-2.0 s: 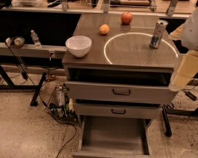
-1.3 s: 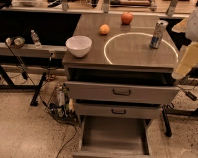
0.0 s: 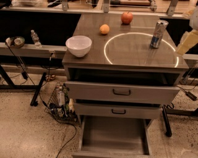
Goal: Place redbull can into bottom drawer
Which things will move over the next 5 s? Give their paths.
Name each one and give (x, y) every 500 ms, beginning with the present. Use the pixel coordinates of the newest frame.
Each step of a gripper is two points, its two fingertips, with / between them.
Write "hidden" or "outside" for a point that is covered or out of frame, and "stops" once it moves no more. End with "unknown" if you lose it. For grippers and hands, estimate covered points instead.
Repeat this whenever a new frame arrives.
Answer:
silver and blue Red Bull can: (158, 34) (158, 34) (158, 34) (158, 34) (158, 34) (158, 34) (156, 35) (154, 33) (154, 31) (155, 30) (165, 26)
robot gripper with yellow fingers: (177, 54)/(183, 15) (179, 54)/(192, 16) (170, 52)/(185, 19) (159, 49)/(174, 21) (151, 45)/(166, 21) (152, 40)/(159, 29) (150, 39)/(153, 33) (148, 37)/(151, 31) (148, 35)/(151, 29) (149, 35)/(153, 29) (158, 31)/(161, 25)

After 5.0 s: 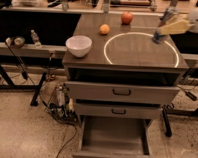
silver and blue Red Bull can: (165, 26) (189, 23) (197, 30) (197, 45) (197, 78) (195, 98) (187, 108) (168, 120) (149, 126) (137, 129) (135, 131)
robot gripper with yellow fingers: (158, 31)/(161, 25) (182, 29)/(185, 22) (196, 36)/(197, 28) (194, 51)/(196, 43) (197, 85)/(197, 77) (190, 105)/(191, 96) (182, 116)/(183, 106) (161, 127)/(164, 117) (143, 132)/(146, 123) (131, 134)/(135, 126) (130, 136)/(134, 128)

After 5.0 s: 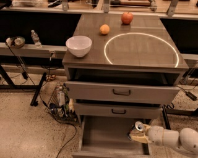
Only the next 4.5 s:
silver and blue Red Bull can: (135, 131) (133, 133) (131, 134) (130, 134) (130, 135) (130, 135) (130, 135) (132, 136) stops
robot gripper with yellow fingers: (130, 136)/(134, 128) (127, 137)/(131, 130) (126, 138)/(130, 130) (126, 138)/(129, 131) (127, 139)/(130, 131) (128, 140)/(131, 131) (127, 139)/(130, 131) (126, 146)/(136, 129) (128, 149)/(141, 128) (136, 145)/(152, 125)

